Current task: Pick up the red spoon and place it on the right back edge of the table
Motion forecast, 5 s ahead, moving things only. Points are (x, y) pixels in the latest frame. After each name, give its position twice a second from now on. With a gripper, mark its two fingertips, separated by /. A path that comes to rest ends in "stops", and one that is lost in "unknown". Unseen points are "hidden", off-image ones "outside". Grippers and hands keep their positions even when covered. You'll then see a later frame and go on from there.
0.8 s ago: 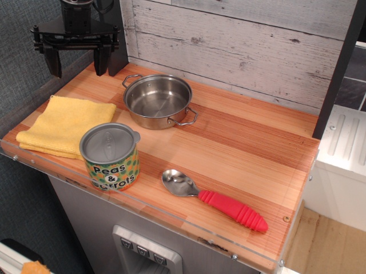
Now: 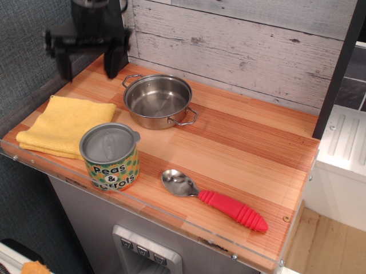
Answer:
red-handled spoon: (215, 201) (215, 201) (215, 201) (215, 201) (215, 201) (214, 202) (211, 204) (212, 176) (231, 166) (253, 155) (267, 146)
black robot gripper: (67, 81)/(111, 78) (122, 122)/(163, 110) (176, 164)/(216, 143) (215, 203)/(245, 175) (213, 219)/(238, 187) (213, 226)/(234, 197) (214, 220)/(226, 203) (208, 190)/(229, 180) (220, 177)/(245, 176) (239, 165)/(265, 168) (254, 155)/(279, 159)

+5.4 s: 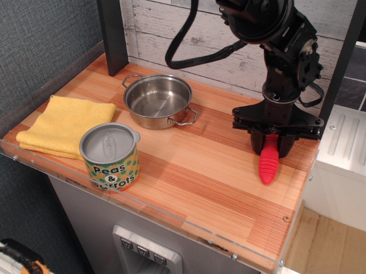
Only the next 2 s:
black robot gripper: (257, 154)/(283, 158) (246, 144)/(283, 148) (223, 128)/(270, 131) (157, 116)/(206, 116) (72, 107)/(122, 100)

